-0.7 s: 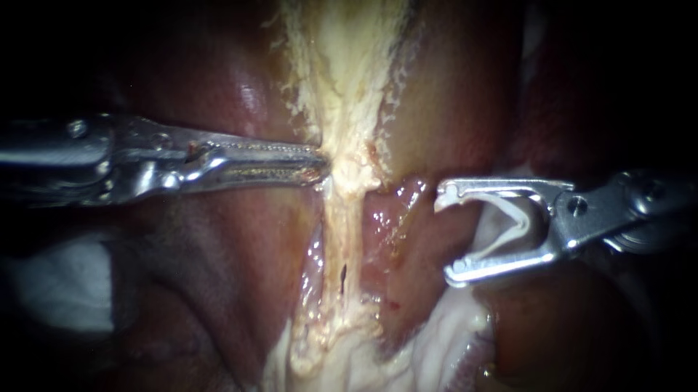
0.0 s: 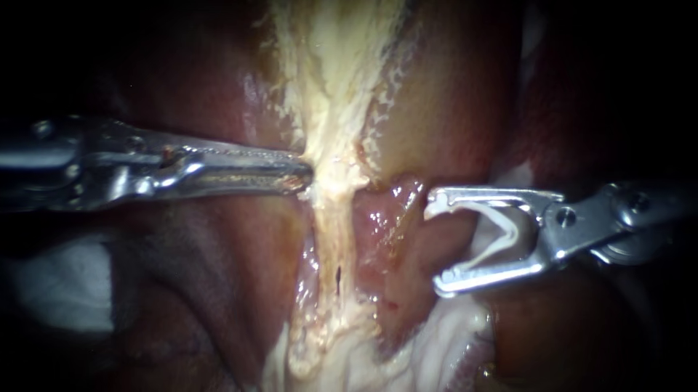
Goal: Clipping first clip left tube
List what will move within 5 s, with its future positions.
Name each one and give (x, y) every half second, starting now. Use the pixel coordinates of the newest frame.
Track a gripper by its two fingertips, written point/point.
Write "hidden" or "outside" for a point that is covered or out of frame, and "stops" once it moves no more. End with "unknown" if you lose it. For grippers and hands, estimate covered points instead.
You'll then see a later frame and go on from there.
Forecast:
white surgical clip: (478, 237) (429, 258) (381, 279) (346, 290) (332, 284) (326, 279) (320, 279) (310, 295) (299, 311) (295, 323) (293, 326)
pale gallbladder with two tubes: (336, 125) (324, 124) (312, 123) (306, 122) (308, 122) (309, 124) (311, 125) (314, 124) stops
left gripper: (309, 164)/(312, 179) (286, 159)/(290, 174) (263, 153)/(267, 169) (250, 150)/(256, 167) (253, 151)/(260, 169) (257, 155)/(263, 173) (260, 157)/(267, 176) (264, 155)/(271, 174) (268, 153)/(275, 171) stops
right gripper: (428, 205)/(437, 287) (383, 226)/(388, 305) (339, 247)/(338, 323) (307, 258)/(303, 330) (294, 256)/(290, 323) (291, 250)/(286, 317) (287, 249)/(281, 315) (274, 267)/(272, 334) (262, 286)/(263, 352) (254, 301)/(260, 367) (250, 308)/(259, 366)

